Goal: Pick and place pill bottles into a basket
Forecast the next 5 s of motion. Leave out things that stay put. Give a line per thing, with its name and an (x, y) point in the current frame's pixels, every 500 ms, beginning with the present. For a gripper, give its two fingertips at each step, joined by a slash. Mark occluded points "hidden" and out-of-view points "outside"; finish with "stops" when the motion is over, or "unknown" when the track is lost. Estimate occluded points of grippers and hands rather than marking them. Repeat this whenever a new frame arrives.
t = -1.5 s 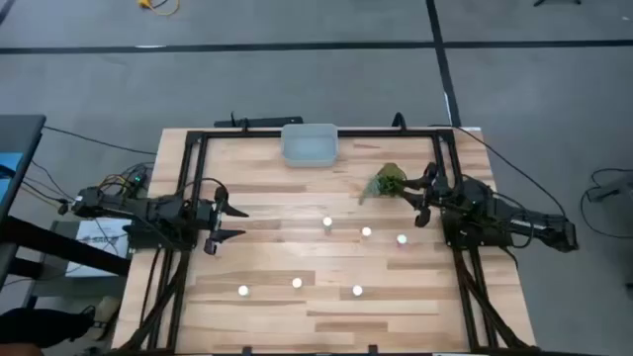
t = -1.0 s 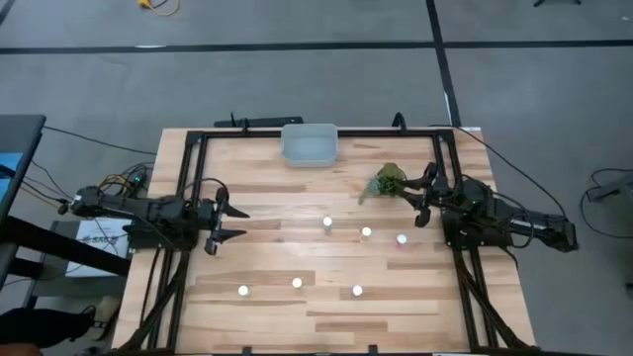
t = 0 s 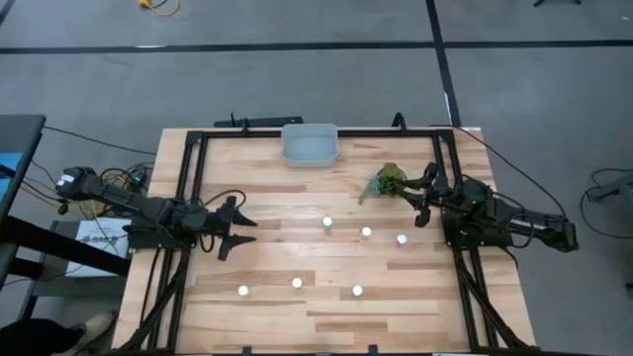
robot's left gripper: (258, 226)/(257, 239) (281, 256)/(277, 270) (293, 271)/(290, 285) (295, 277)/(291, 291) (296, 276)/(293, 290) (306, 278)/(302, 292) (307, 277)/(304, 291) (308, 274)/(307, 281) (320, 219)/(320, 225) (319, 156)/(322, 163) (301, 124)/(306, 129)

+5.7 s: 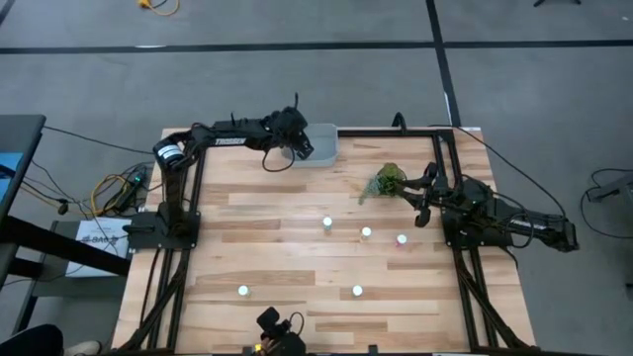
robot's left gripper: (300, 131)/(304, 135) (303, 134)/(307, 139) (302, 135)/(306, 140) (303, 135)/(307, 140) (303, 135)/(307, 140) (302, 132)/(308, 141) (302, 141)/(307, 152) (283, 202)/(286, 217) (249, 251)/(254, 266) (238, 277)/(243, 292) (242, 281)/(247, 296)

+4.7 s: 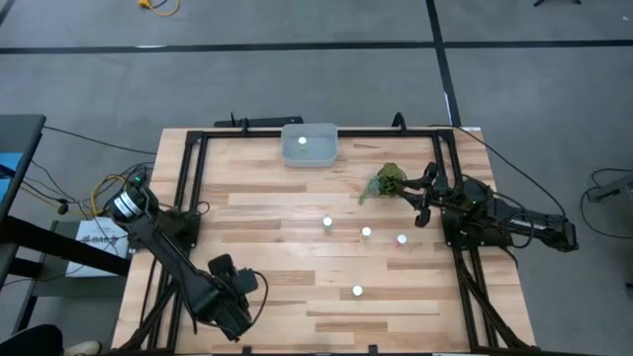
robot's left gripper: (238, 280)/(243, 295) (243, 280)/(248, 295) (241, 280)/(245, 295) (243, 283)/(246, 294) (251, 275)/(253, 282) (278, 218)/(282, 223) (281, 170)/(287, 174) (317, 143)/(322, 148) (312, 141)/(316, 144) (302, 141)/(305, 145) (293, 147)/(297, 151)

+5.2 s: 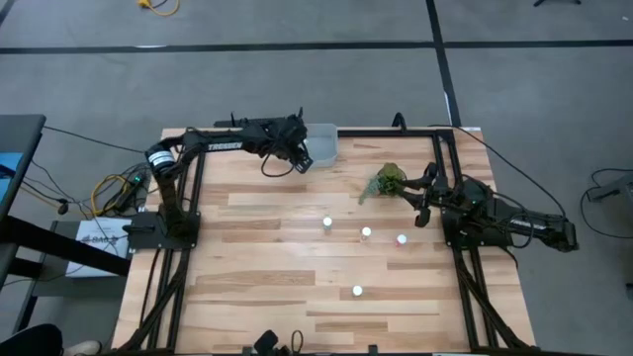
robot's left gripper: (299, 150)/(302, 154) (299, 150)/(303, 154) (298, 148)/(302, 153) (296, 150)/(301, 155) (296, 149)/(301, 154) (297, 148)/(302, 153) (295, 146)/(303, 155) (303, 138)/(310, 149) (326, 209)/(325, 224) (325, 226)/(323, 240) (329, 213)/(328, 227)

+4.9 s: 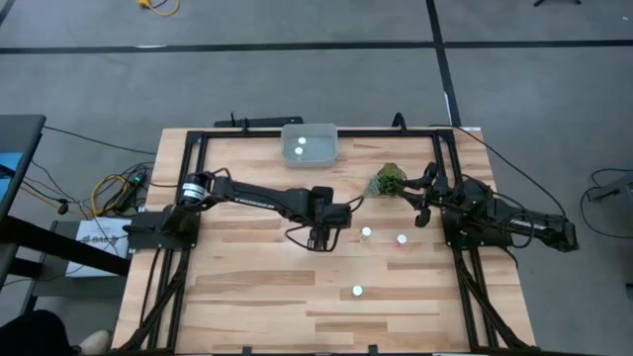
robot's left gripper: (329, 214)/(327, 228) (328, 213)/(327, 227) (329, 216)/(328, 230) (335, 220)/(334, 227) (337, 205)/(337, 211) (343, 169)/(344, 175) (325, 144)/(327, 149) (322, 137)/(324, 141) (318, 132)/(321, 137) (316, 138)/(318, 142) (313, 143)/(316, 147)

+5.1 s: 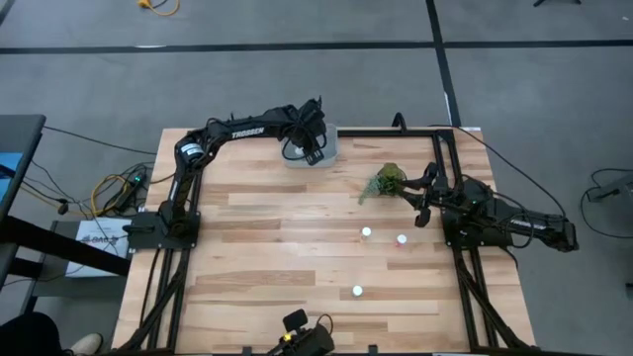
robot's left gripper: (314, 142)/(316, 147) (317, 147)/(319, 152) (316, 144)/(318, 149) (314, 144)/(318, 151) (314, 143)/(319, 152) (323, 133)/(328, 143) (333, 151)/(336, 162) (340, 231)/(338, 243) (317, 285)/(313, 298) (266, 288)/(260, 302) (211, 267)/(202, 279)

